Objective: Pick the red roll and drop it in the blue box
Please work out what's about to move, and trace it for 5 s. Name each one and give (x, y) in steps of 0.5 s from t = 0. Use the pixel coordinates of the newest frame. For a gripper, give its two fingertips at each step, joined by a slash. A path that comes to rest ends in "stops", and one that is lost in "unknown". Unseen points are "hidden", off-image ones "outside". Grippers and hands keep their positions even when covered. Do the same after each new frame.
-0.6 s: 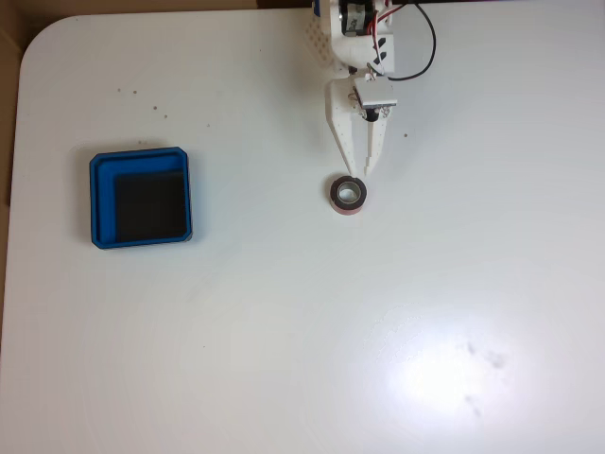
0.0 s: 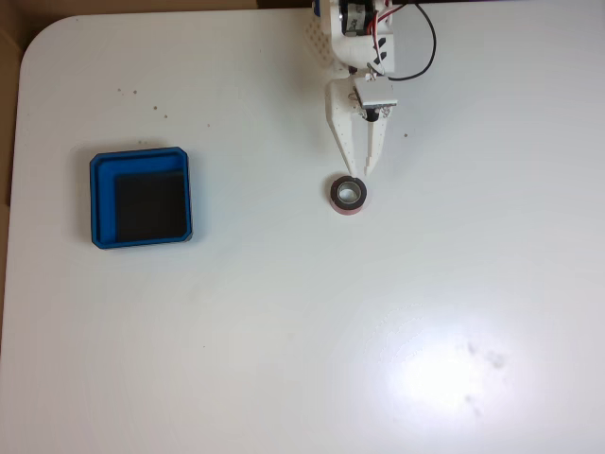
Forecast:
gripper: (359, 173)/(359, 173) (361, 174)/(361, 174) (362, 192)/(362, 192) (358, 183)/(358, 183) (358, 196)/(358, 197) (356, 194)/(379, 203) (355, 199)/(377, 208) (353, 199)/(375, 209) (354, 206)/(375, 215) (353, 206)/(362, 209) (355, 205)/(356, 206)

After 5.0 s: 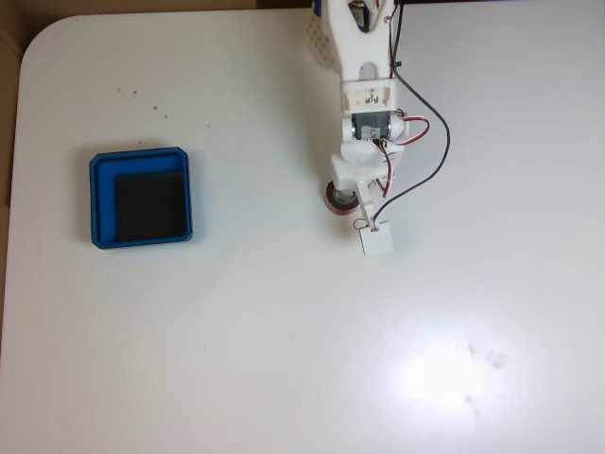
red tape roll: (344, 196) (271, 194) (198, 192) (143, 181) (163, 202) stops
gripper: (355, 205)/(356, 206) (334, 211)/(335, 212) (204, 200)/(205, 201) (143, 193)/(143, 194) (139, 196)/(142, 209) (139, 197)/(143, 216) (139, 196)/(140, 198) (158, 163)/(159, 164) (346, 186)/(347, 186) (361, 177)/(363, 177) (361, 177)/(362, 177)

